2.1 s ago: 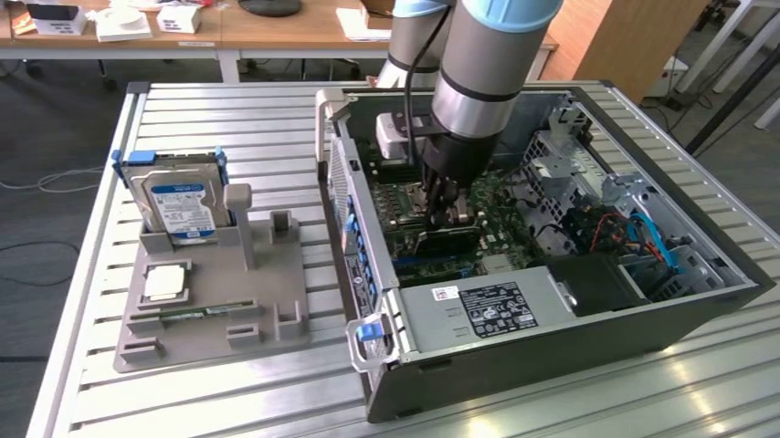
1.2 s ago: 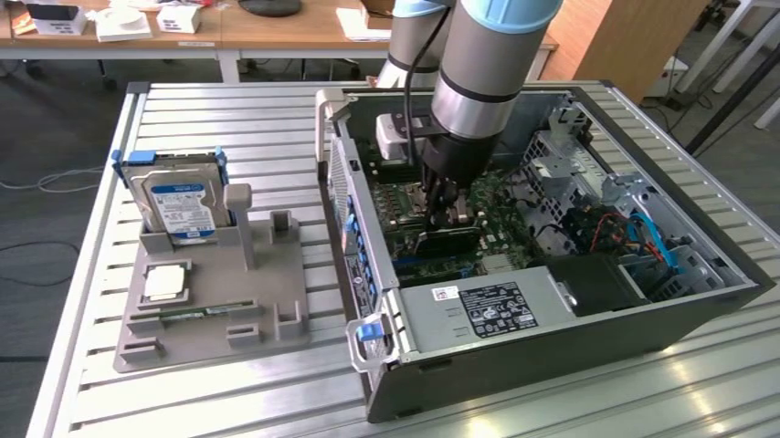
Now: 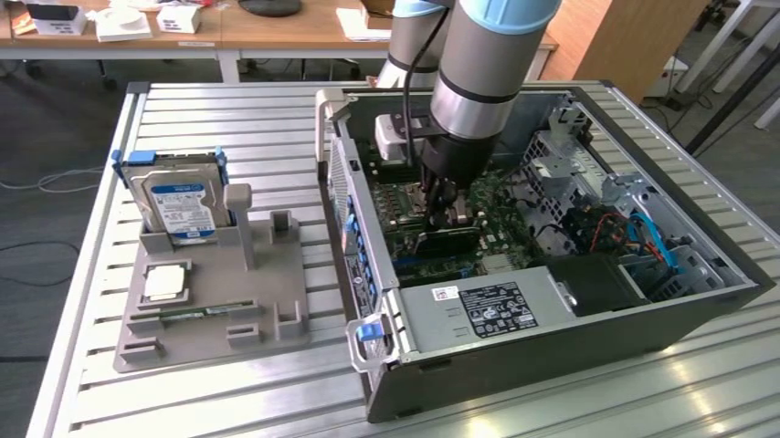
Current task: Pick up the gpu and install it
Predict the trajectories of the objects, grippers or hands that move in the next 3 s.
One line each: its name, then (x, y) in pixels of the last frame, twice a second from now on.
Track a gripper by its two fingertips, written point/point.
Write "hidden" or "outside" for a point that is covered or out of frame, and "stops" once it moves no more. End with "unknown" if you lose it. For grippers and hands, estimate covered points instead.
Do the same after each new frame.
black robot gripper: (429, 232)/(428, 227) (430, 225)/(429, 220) (431, 218)/(430, 213) (434, 212)/(433, 207) (436, 206)/(435, 201) (439, 200)/(438, 195) (441, 195)/(440, 190)

